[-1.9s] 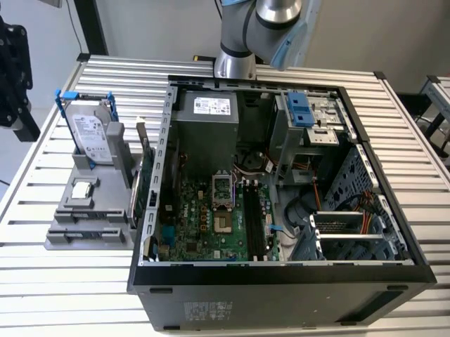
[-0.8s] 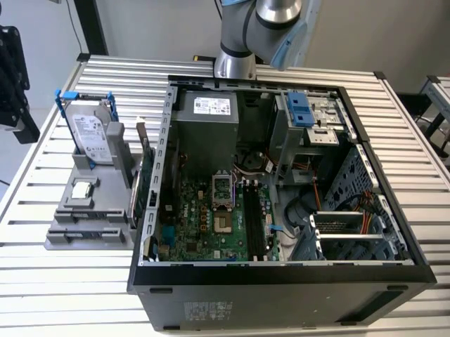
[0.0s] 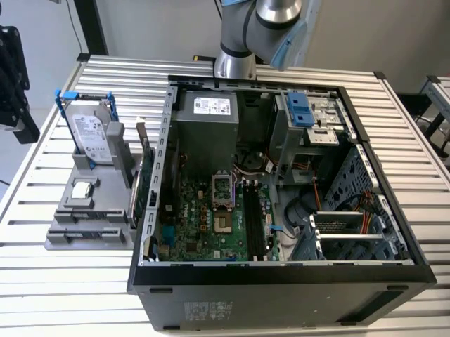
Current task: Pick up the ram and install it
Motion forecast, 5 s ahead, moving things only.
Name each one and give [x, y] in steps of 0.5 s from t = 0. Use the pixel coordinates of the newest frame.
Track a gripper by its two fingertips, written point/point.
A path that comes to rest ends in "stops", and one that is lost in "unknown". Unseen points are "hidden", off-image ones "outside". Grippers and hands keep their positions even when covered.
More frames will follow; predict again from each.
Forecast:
black robot gripper: [30, 143]/[32, 137] [29, 145]/[33, 135] [28, 147]/[34, 133] [27, 151]/[35, 128] [27, 152]/[36, 128] [28, 155]/[38, 131] [31, 158]/[40, 134] [32, 160]/[41, 136] [34, 161]/[43, 137] [36, 162]/[45, 138] [37, 162]/[47, 139]

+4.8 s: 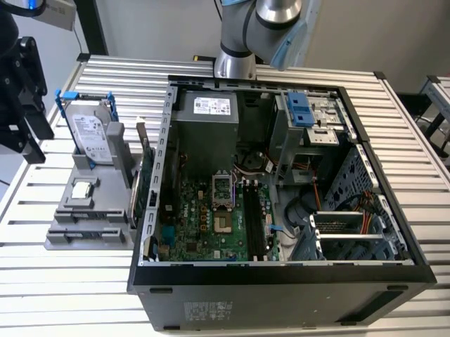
black robot gripper: [37, 162]/[46, 138] [38, 163]/[47, 139] [39, 163]/[48, 140] [39, 164]/[49, 140] [43, 168]/[52, 145] [45, 173]/[55, 150] [48, 177]/[57, 153] [50, 180]/[60, 157] [53, 184]/[62, 161] [54, 186]/[63, 164] [55, 188]/[64, 166]

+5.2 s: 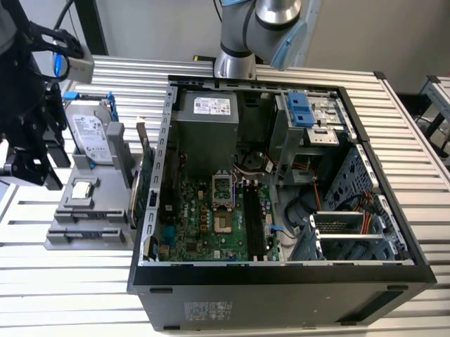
black robot gripper: [56, 189]/[65, 167] [56, 190]/[65, 168] [57, 192]/[66, 170] [58, 193]/[67, 171] [60, 197]/[69, 174] [63, 201]/[71, 179] [65, 205]/[73, 184] [67, 209]/[75, 187] [68, 211]/[76, 190] [70, 214]/[77, 192] [71, 216]/[78, 195]

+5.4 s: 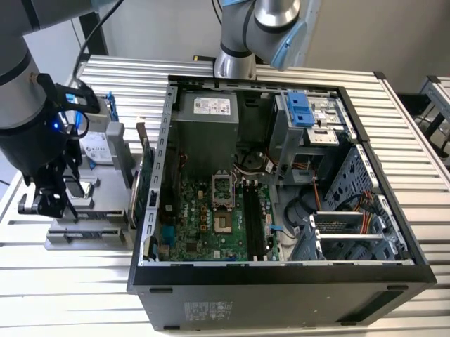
black robot gripper: [72, 218]/[79, 197] [73, 220]/[80, 198] [74, 221]/[82, 199] [73, 223]/[81, 202] [74, 226]/[81, 204] [75, 229]/[82, 207] [77, 232]/[84, 211] [78, 236]/[85, 215] [80, 240]/[86, 220] [81, 244]/[87, 224] [82, 246]/[88, 225]

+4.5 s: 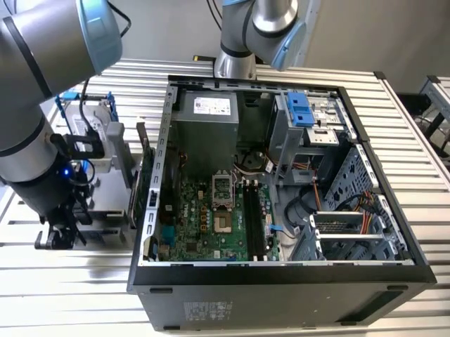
black robot gripper: [81, 244]/[87, 224] [82, 246]/[88, 225] [83, 243]/[89, 223] [83, 242]/[89, 222] [84, 242]/[89, 221] [84, 241]/[89, 221] [84, 241]/[89, 222] [85, 236]/[88, 226] [86, 232]/[88, 228] stops

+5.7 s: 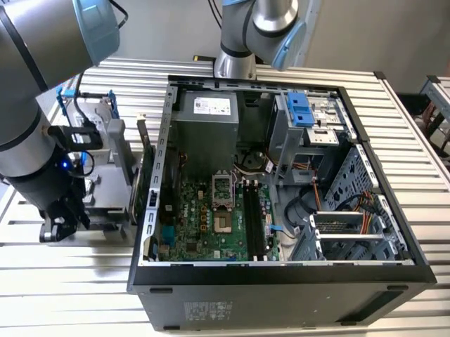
RAM stick: [86, 226] [84, 222] [82, 218] [82, 216] [81, 215] [80, 213] [79, 212] [78, 210] [77, 207] [76, 205] [75, 202]
black robot gripper: [84, 227]/[85, 223] [82, 223]/[83, 219] [80, 221]/[81, 217] [79, 219]/[80, 215] [78, 217]/[79, 213] [77, 216]/[79, 212] [76, 214]/[78, 210] [75, 212]/[77, 207] [73, 209]/[75, 205] [72, 207]/[74, 202] [71, 204]/[72, 200]

